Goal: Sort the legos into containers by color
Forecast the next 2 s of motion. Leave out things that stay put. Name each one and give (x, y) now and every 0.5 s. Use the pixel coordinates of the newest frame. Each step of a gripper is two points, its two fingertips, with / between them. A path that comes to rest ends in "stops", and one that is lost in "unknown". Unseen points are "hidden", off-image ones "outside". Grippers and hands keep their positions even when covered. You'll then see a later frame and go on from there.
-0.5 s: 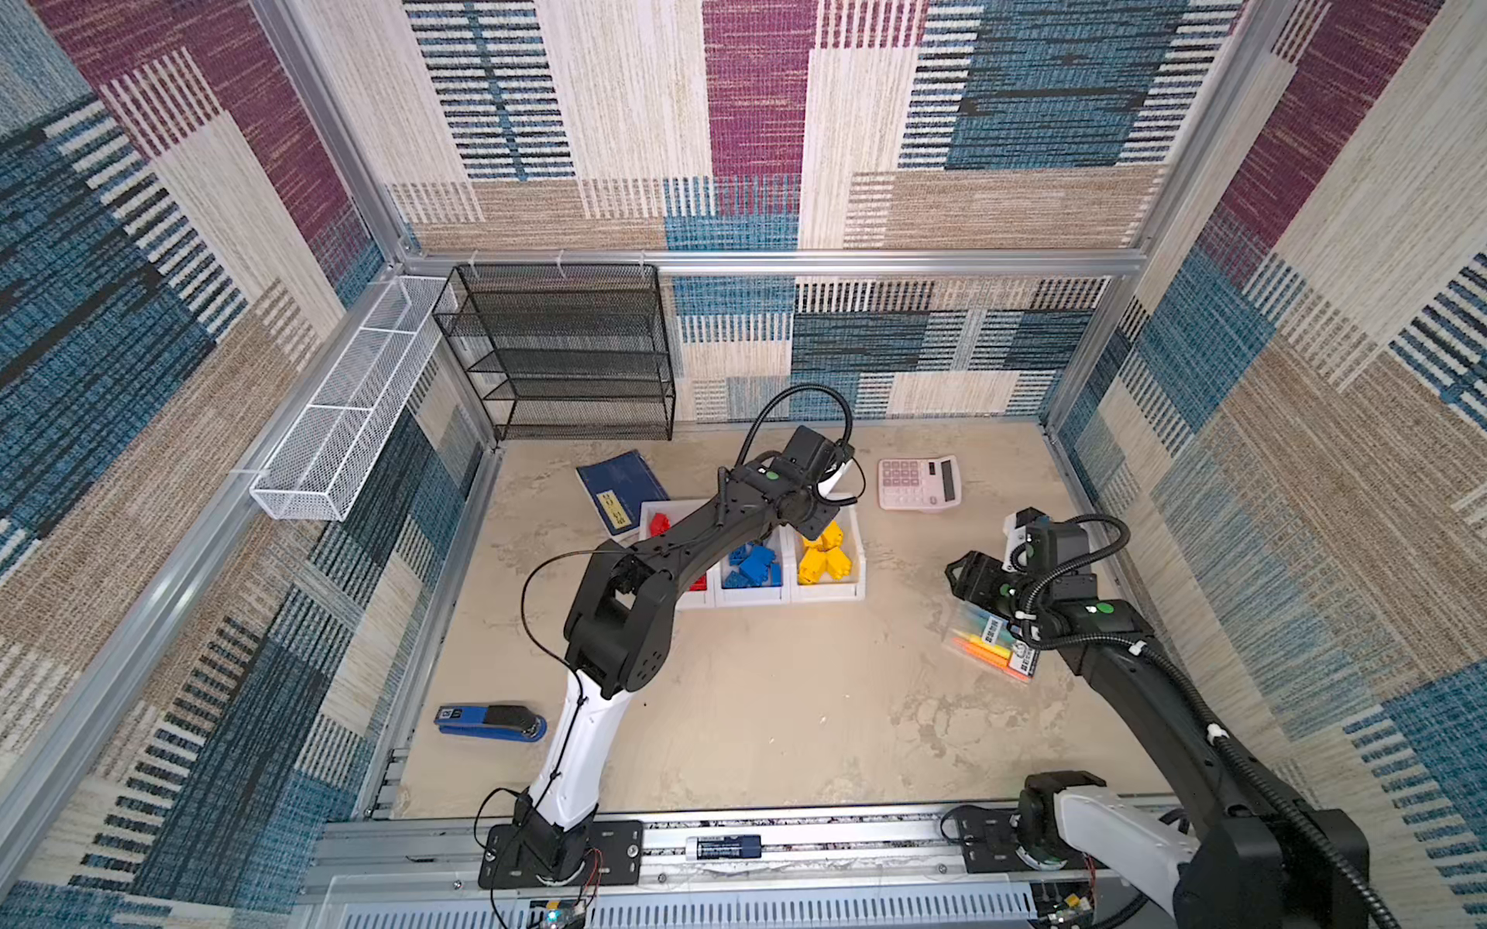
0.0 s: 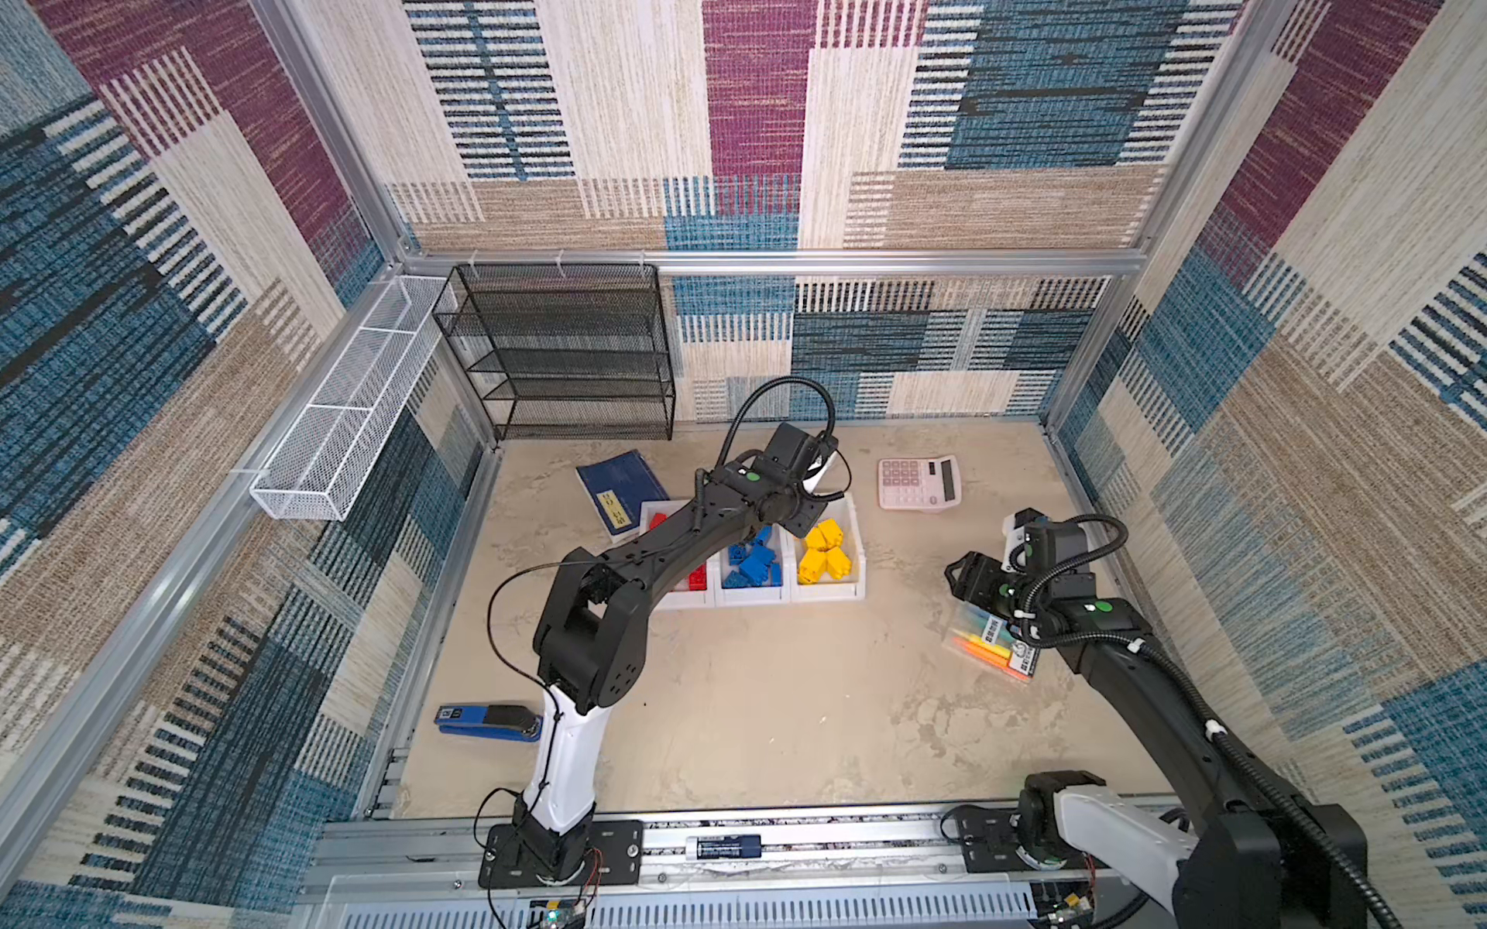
robot's left gripper: (788, 494)/(814, 512) (623, 514)/(667, 519) (520, 597)/(583, 581) (541, 563)/(598, 554) (557, 562)/(613, 557)
robot's right gripper: (947, 570)/(981, 586) (960, 543)/(999, 558) (961, 548)/(1020, 554) (951, 550)/(1010, 549) (955, 539)/(1014, 538)

